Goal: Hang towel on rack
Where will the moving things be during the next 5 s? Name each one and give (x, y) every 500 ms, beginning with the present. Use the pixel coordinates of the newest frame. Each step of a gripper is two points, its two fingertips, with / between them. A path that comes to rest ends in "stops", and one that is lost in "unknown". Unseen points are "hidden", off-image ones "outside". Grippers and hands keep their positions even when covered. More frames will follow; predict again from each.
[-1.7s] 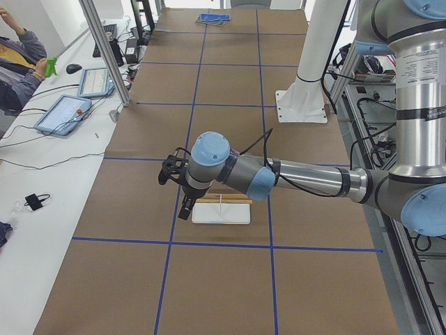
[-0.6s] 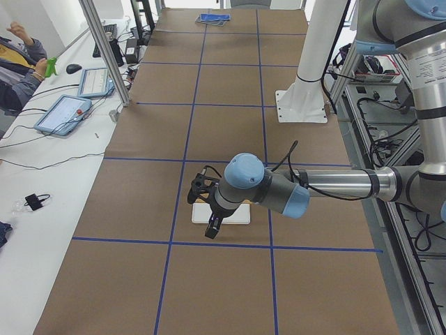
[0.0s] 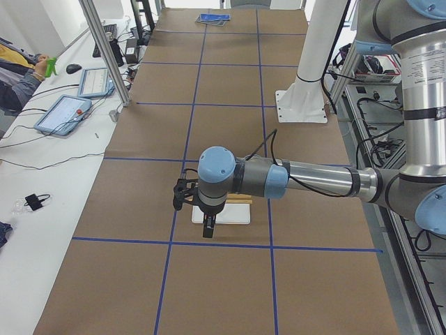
robot's left gripper: (208, 232)/(211, 206) (210, 227)/(210, 202) (207, 225)/(208, 200) (205, 224)/(206, 198) (202, 220)/(203, 195) (197, 215)/(198, 191) stops
robot's right gripper: (227, 4)/(219, 0) (230, 5)/(226, 0) (230, 12)/(228, 7) (230, 13)/(231, 8) (227, 12)/(230, 8) (228, 15)/(231, 11) (229, 17)/(233, 13) stops

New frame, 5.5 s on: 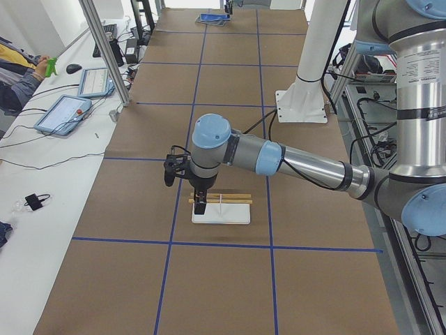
blue towel: (213, 19) (211, 19) (208, 19) (206, 23) (202, 33) (199, 42) (199, 51) (201, 59) (206, 65) (210, 71) (212, 71)
robot's left gripper: (197, 212)/(198, 187) (197, 211)/(198, 187) (198, 211)/(199, 187) (197, 208)/(197, 184) (187, 189)/(184, 167) (179, 148)/(172, 128) (186, 114)/(175, 97) (198, 88)/(184, 74) (210, 76)/(195, 64) (217, 71)/(202, 59) (216, 70)/(201, 59)
robot's right gripper: (232, 19)/(234, 16) (231, 19)/(232, 19) (224, 16)/(224, 16) (215, 10)/(215, 10) (207, 12)/(208, 12) (203, 23)/(203, 23) (200, 33)/(201, 33) (202, 42)/(203, 42) (206, 47)/(206, 47) (207, 51)/(207, 51) (210, 51)/(210, 51)

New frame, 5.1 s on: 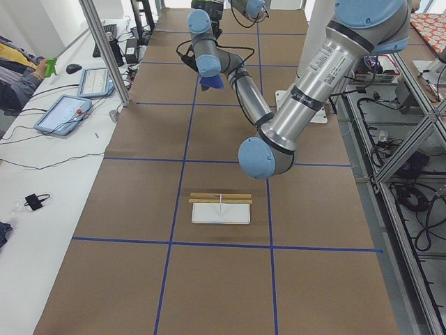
blue towel: (212, 71) (216, 71) (218, 70) (217, 70) (215, 71) (212, 73) (209, 77) (209, 107) (209, 137) (208, 167) hidden
robot's left gripper: (216, 70)/(201, 59) (213, 69)/(198, 57) (214, 68)/(200, 56) (218, 68)/(203, 57) (217, 69)/(205, 61) (211, 66)/(210, 65) (207, 66)/(206, 66) (203, 76)/(202, 76) (210, 114)/(210, 114) (211, 153)/(211, 152) (207, 183)/(207, 182)
robot's right gripper: (211, 50)/(212, 50) (218, 47)/(218, 47) (220, 47)/(220, 47) (218, 49)/(218, 49) (217, 48)/(218, 48) (217, 47)/(217, 47) (213, 41)/(215, 41) (211, 25)/(221, 27) (206, 21)/(215, 21) (205, 21)/(212, 18) (205, 20)/(212, 17)

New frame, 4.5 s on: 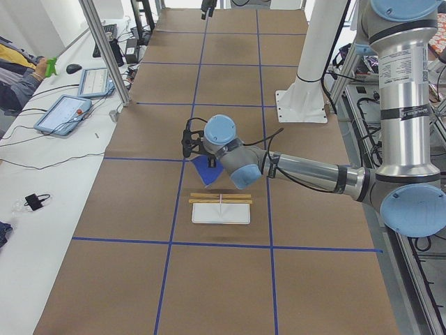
blue towel: (208, 168) hidden hidden (213, 198) (215, 199) (217, 201) hidden hidden (220, 206) stops
robot's left gripper: (211, 154)/(211, 153) (207, 183)/(207, 183) (213, 199)/(213, 198) (215, 210)/(215, 210) (216, 220)/(214, 212) (205, 235)/(205, 209) (190, 245)/(196, 220) (183, 244)/(191, 220) (184, 237)/(195, 214) (192, 240)/(203, 217) (200, 249)/(210, 225)
robot's right gripper: (205, 21)/(212, 18) (205, 20)/(212, 17) (204, 18)/(210, 15) (203, 17)/(210, 14) (205, 19)/(211, 15) (208, 20)/(212, 14) (212, 14)/(213, 6) (219, 12)/(218, 6) (222, 11)/(221, 6) stops

